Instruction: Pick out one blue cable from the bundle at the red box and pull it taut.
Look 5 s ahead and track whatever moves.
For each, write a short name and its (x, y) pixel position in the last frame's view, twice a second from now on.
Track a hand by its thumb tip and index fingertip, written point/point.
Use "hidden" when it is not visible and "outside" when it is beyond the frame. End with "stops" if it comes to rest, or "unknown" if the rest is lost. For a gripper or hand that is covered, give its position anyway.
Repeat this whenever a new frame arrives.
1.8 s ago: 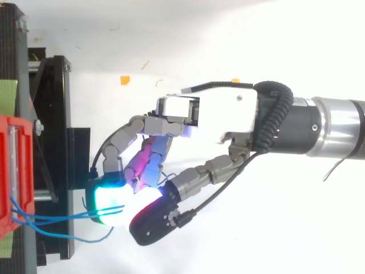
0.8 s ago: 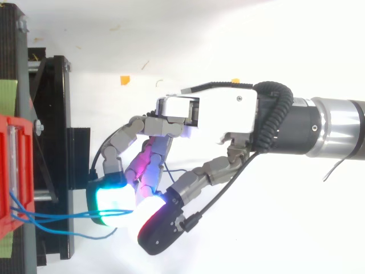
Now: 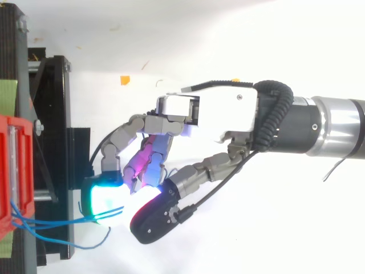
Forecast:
robot hand: (132, 232)/(109, 223) (126, 229)/(107, 222) (128, 235)/(111, 222) (132, 237)/(110, 223) (135, 240)/(110, 224) (139, 242)/(109, 225) (130, 233)/(107, 225) (127, 231)/(106, 225) (128, 233)/(106, 225) (130, 236)/(106, 227) (133, 238)/(107, 227)

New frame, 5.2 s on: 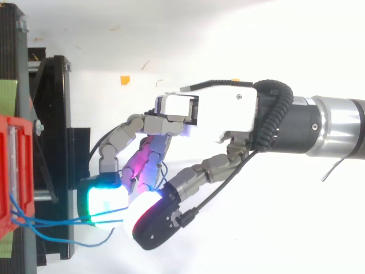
blue cable: (105, 213) (109, 210) (114, 206) (113, 211) (113, 212) (113, 211) (111, 211) (108, 211) (107, 211) (105, 218) (111, 230)
blue cable: (98, 223) (98, 227) (99, 227) (96, 236) (95, 243) (95, 244) (95, 244) (96, 240) (96, 237) (93, 242) (93, 251)
blue cable: (73, 242) (72, 242) (71, 241) (73, 243) (71, 245) (71, 246) (71, 247) (72, 245) (72, 244) (70, 249) (72, 250)
robot hand: (134, 239)/(107, 227) (135, 241)/(106, 226) (133, 241)/(107, 225) (140, 245)/(113, 229) (143, 246)/(109, 230) (141, 248)/(104, 230) (140, 245)/(102, 229) (133, 236)/(104, 228) (128, 233)/(104, 228) (124, 242)/(102, 234) (135, 255)/(116, 245)

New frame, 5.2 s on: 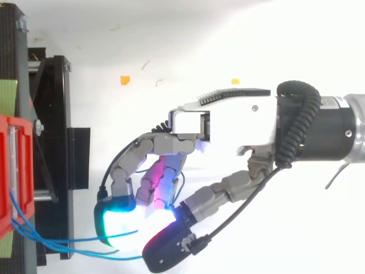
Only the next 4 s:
blue cable: (115, 236) (125, 227) (117, 184) (113, 180) stops
blue cable: (94, 255) (96, 252) (102, 207) (99, 212) (98, 215) stops
blue cable: (73, 250) (80, 243) (87, 203) (87, 207) (86, 211) stops
robot hand: (143, 260)/(125, 249) (158, 247)/(144, 237) (152, 192)/(141, 185) (146, 190)/(133, 181) (143, 191)/(129, 182) stops

